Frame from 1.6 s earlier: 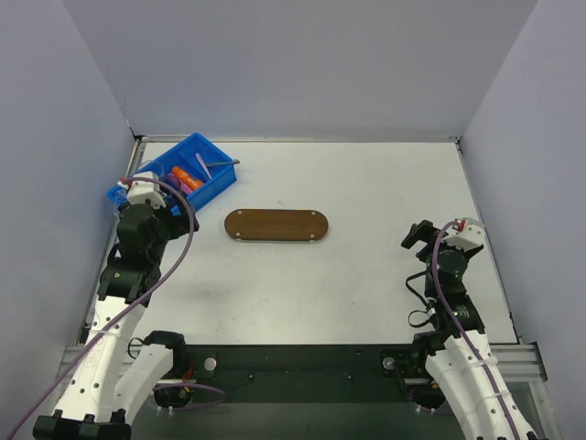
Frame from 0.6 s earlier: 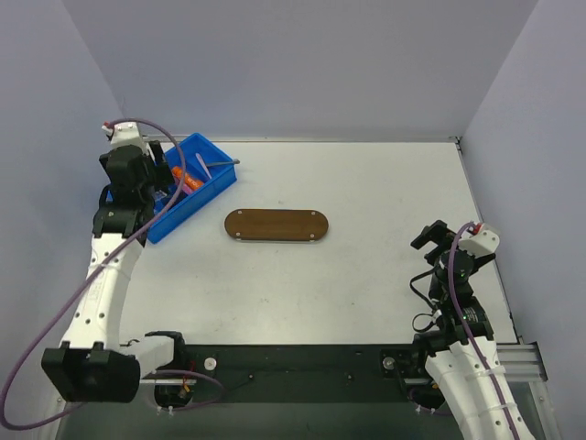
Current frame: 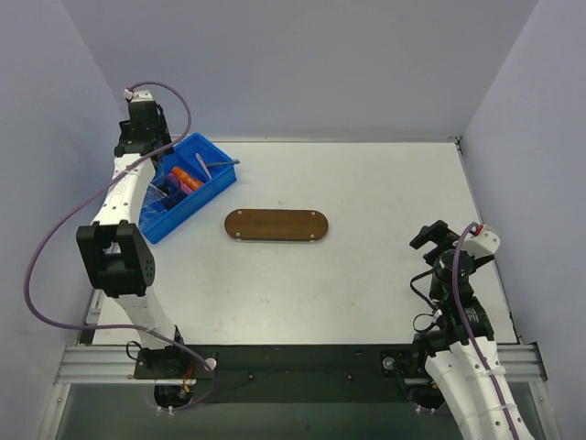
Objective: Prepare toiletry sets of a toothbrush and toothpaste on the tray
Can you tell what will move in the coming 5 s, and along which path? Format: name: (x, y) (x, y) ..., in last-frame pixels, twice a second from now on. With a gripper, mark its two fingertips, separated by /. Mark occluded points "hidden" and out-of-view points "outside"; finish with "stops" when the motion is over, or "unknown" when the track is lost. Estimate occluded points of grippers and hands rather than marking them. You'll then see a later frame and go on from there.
clear glass cup with brown base: (153, 176) hidden hidden (153, 175) (151, 169) (141, 157) hidden hidden (292, 247) (302, 255) (305, 258)
robot's left gripper: (140, 151)/(160, 147) (151, 171)/(168, 169) (161, 173)/(161, 173) (170, 174)/(170, 174) (165, 167)/(165, 167) (158, 158)/(159, 158) (168, 138)/(168, 138) (256, 195)/(256, 195) (294, 239)/(295, 239) (307, 252)/(307, 253) (308, 256)/(308, 257)
robot's right gripper: (425, 227)/(457, 248) (423, 226)/(455, 247) (423, 226)/(454, 247) (422, 226)/(453, 247) (420, 227)/(451, 247) (418, 227)/(449, 247) (414, 229)/(445, 247) (393, 226)/(421, 235) (338, 226)/(360, 231) (317, 229)/(334, 233) (307, 243)/(322, 245)

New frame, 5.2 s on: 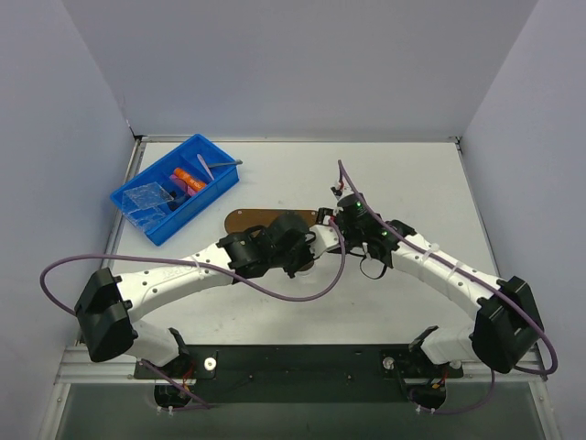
clear glass cup with brown base: (304, 258) hidden hidden (327, 240) (329, 260) (329, 263) (328, 262) (315, 256) (301, 250) (294, 248) (290, 244)
robot's left gripper: (308, 258)/(308, 259) (310, 259)/(310, 260) (306, 244)/(315, 260) (298, 224)/(312, 247) (303, 227)/(319, 246) (313, 244)/(323, 255) (320, 245)/(320, 245) (304, 251)/(304, 251) (287, 240)/(287, 240) (282, 242)/(282, 242) (276, 239)/(276, 239)
robot's right gripper: (305, 245)/(318, 246) (308, 247)/(311, 247) (317, 246)/(320, 246) (335, 235)/(339, 235) (337, 246)/(341, 244) (335, 250)/(338, 249) (337, 249)/(341, 247) (327, 239)/(346, 236) (311, 247)/(329, 245) (301, 247)/(313, 246) (299, 247)/(307, 247)

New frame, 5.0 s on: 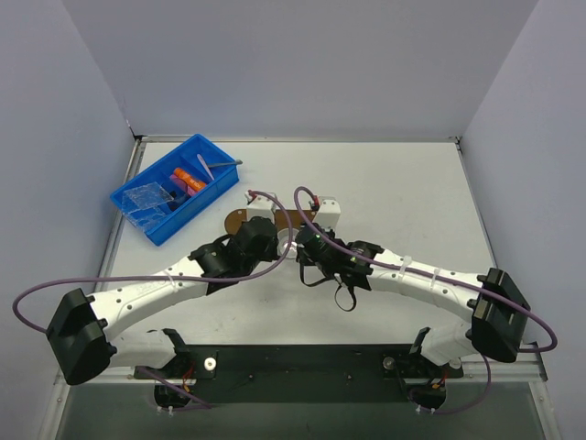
clear glass cup with brown base: (289, 244) (298, 239) (308, 235) (309, 227) (312, 222) (315, 221) (317, 219) (316, 217) (316, 214) stops
robot's left gripper: (276, 239)/(276, 239) (279, 240)/(279, 240) (269, 218)/(296, 225) (227, 182)/(258, 187) (228, 183)/(258, 189) (232, 184)/(262, 191) (232, 185)/(262, 192) (234, 185)/(263, 193) stops
robot's right gripper: (298, 247)/(306, 247) (303, 243)/(307, 243) (321, 240)/(324, 240) (320, 218)/(323, 217) (320, 213)/(323, 212) (323, 212)/(325, 211) (325, 210)/(328, 209) (324, 209)/(327, 208) (325, 204)/(327, 203) stops

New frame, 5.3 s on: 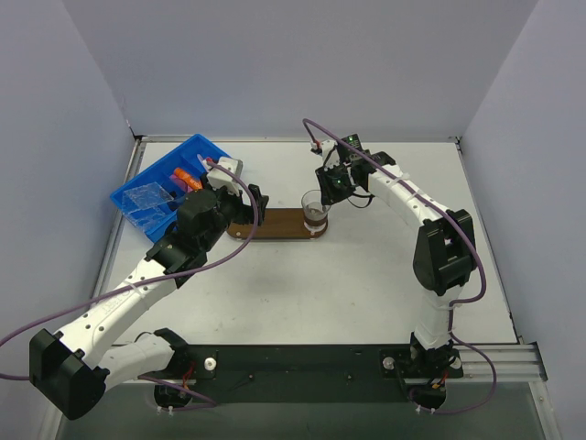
clear textured plastic holder: (146, 204) (146, 204) (146, 204) (146, 204) (146, 204) (146, 204) (146, 204) (146, 203) (143, 200) (150, 194) (174, 180)
robot's left gripper: (238, 188)/(267, 196) (238, 188)/(267, 196) (239, 188)/(267, 196) (238, 187)/(267, 194) (195, 180)/(226, 179) (107, 196)/(132, 178) (126, 210)/(144, 192) (139, 202)/(145, 195) (141, 192)/(142, 192) (137, 188)/(137, 188) (170, 174)/(170, 174)
robot's right gripper: (322, 203)/(327, 201) (321, 203)/(325, 201) (320, 204)/(325, 202) (313, 204)/(330, 197) (324, 187)/(344, 179) (342, 208)/(364, 199) (346, 211)/(368, 202) (345, 212)/(366, 204) (345, 212)/(366, 204) (346, 211)/(368, 203) (314, 223)/(336, 207)

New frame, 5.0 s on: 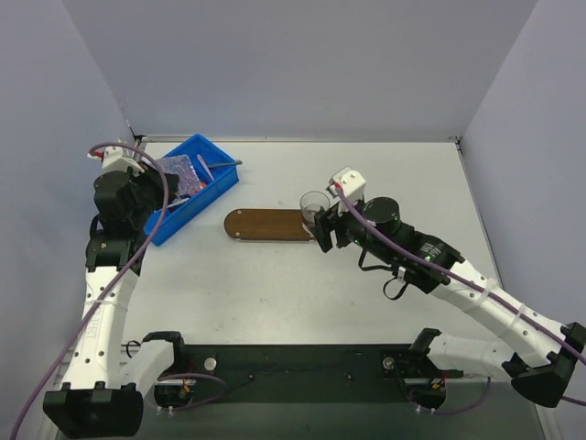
clear textured plastic holder: (176, 179) (230, 223) (242, 240) (245, 243) (247, 245) (246, 248) (250, 248) (258, 245) (270, 239) (283, 230) (288, 227)
robot's left gripper: (177, 176)/(177, 176) (249, 223)/(249, 223) (252, 237)/(252, 236) (254, 241)/(254, 241) (255, 242)/(255, 242) (256, 241)/(256, 240) (253, 236)/(263, 231) (247, 236)/(259, 230) (212, 215)/(230, 207) (236, 226)/(252, 232) (260, 229)/(272, 240)
robot's right gripper: (309, 226)/(331, 209) (259, 249)/(279, 227) (250, 258)/(268, 236) (253, 260)/(267, 242) (259, 253)/(268, 241) (265, 246)/(268, 243) (270, 241)/(272, 239) (279, 242)/(282, 239) (288, 239)/(291, 237) (299, 224)/(302, 222) (297, 230)/(300, 229)

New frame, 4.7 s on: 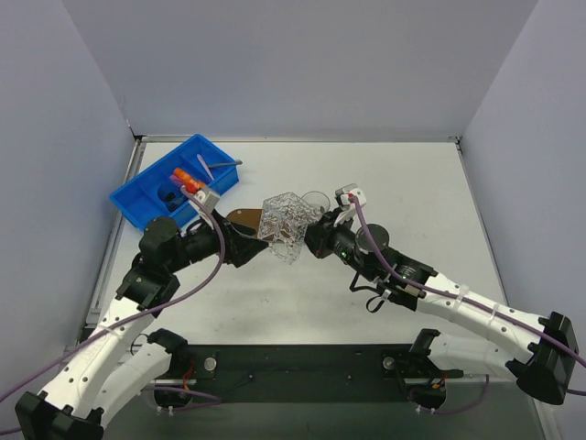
clear textured plastic holder: (287, 225) (289, 228) (289, 230) (281, 235) (281, 246) (287, 259) (285, 262) (283, 265) (285, 257) (286, 246) (288, 243)
robot's left gripper: (255, 230)/(267, 241) (258, 226)/(270, 235) (267, 231)/(270, 233) (263, 236)/(263, 237) (254, 237)/(255, 239) (268, 256)/(269, 257) (266, 257)/(267, 258) (261, 254)/(265, 261) (247, 238)/(266, 252) (244, 243)/(261, 242) (263, 248)/(272, 246)
robot's right gripper: (297, 226)/(300, 225) (297, 231)/(300, 230) (297, 233)/(300, 231) (292, 239)/(300, 236) (297, 256)/(316, 248) (293, 249)/(302, 244) (281, 266)/(288, 263) (283, 267)/(284, 266) (289, 258)/(291, 257) (290, 249)/(292, 249) (292, 247)/(293, 247)

